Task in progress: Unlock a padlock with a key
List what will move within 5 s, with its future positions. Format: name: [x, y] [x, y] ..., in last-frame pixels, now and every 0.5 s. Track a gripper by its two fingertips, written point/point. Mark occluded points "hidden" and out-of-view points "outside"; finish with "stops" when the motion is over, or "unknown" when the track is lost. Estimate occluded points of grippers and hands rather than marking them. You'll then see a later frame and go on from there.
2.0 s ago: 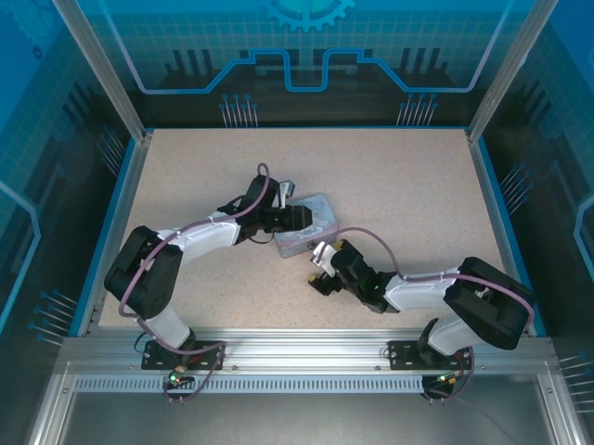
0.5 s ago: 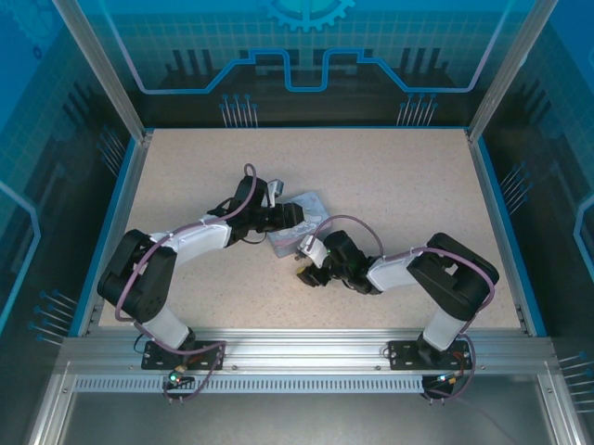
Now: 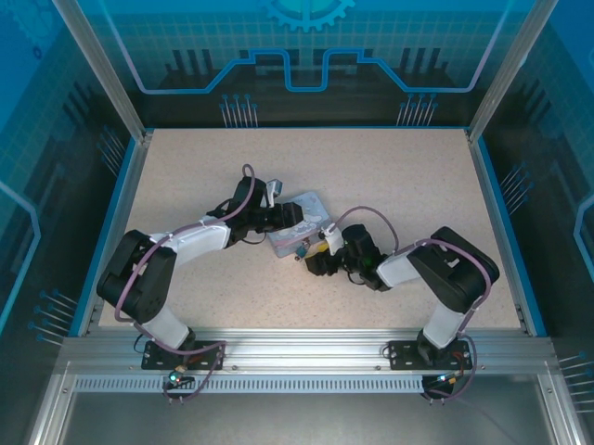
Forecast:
light blue cartoon tin box: [298, 223] [298, 223] [296, 225] [296, 225] [296, 225] [293, 228] [294, 228] [302, 226] [306, 223] [317, 218] [319, 218]
small teal padlock: [303, 249] [302, 249] [302, 250] [303, 250] [302, 251] [309, 249] [313, 248] [323, 241] [329, 237] [341, 232] [342, 233]
small silver key: [297, 258] [297, 258] [298, 260] [298, 260] [298, 261] [306, 260] [309, 257] [321, 250] [328, 245] [340, 241] [341, 242]
robot's left gripper: [285, 216]/[299, 213] [284, 217]/[297, 214] [281, 222]/[294, 218] [281, 222]/[294, 218] [281, 222]/[294, 218] [283, 230]/[296, 226] [287, 232]/[300, 229] [293, 231]/[306, 229] [298, 229]/[311, 227] [299, 228]/[311, 226] [282, 255]/[296, 252]
robot's right gripper: [307, 257]/[319, 249] [306, 250]/[315, 248] [300, 253]/[308, 251] [301, 252]/[309, 251] [306, 252]/[307, 252] [314, 251]/[314, 251] [318, 247]/[318, 247] [329, 240]/[330, 240] [335, 237]/[335, 237] [341, 234]/[341, 235] [354, 228]/[354, 228]

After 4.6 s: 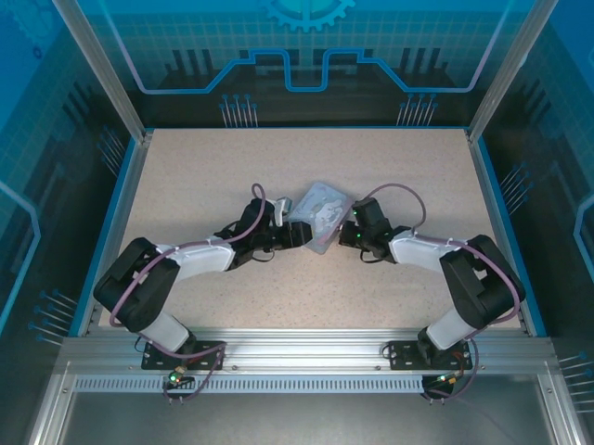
small teal padlock: [343, 231] [341, 233] [339, 236] [338, 237] [339, 238] [339, 238] [343, 235] [350, 230] [361, 222] [346, 259] [340, 271]
small silver key: [343, 240] [341, 243] [338, 245] [337, 247] [338, 248] [339, 249] [342, 245] [349, 239] [360, 234] [347, 271] [340, 282]
robot's left gripper: [297, 232]/[309, 230] [280, 254]/[294, 251] [286, 222]/[301, 220] [308, 220]/[322, 219] [313, 216]/[326, 214] [314, 215]/[327, 213] [314, 214]/[328, 213] [318, 215]/[331, 214] [314, 215]/[328, 213] [283, 197]/[299, 195] [240, 209]/[259, 204]
robot's right gripper: [348, 232]/[348, 232] [352, 229]/[352, 230] [342, 238]/[342, 238] [339, 240]/[342, 241] [339, 243]/[347, 245] [342, 244]/[342, 244] [347, 238]/[347, 238] [354, 230]/[354, 230] [365, 223]/[366, 224] [350, 266]/[350, 266] [340, 272]/[350, 276]

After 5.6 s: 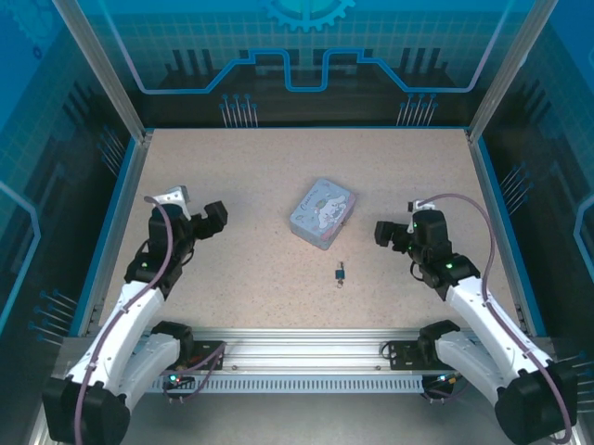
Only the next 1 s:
robot's left gripper: [180, 215]/[212, 205] [178, 224]/[211, 219] [194, 213]/[225, 214]
robot's right gripper: [386, 223]/[419, 230] [390, 219]/[422, 220] [387, 208]/[419, 208]

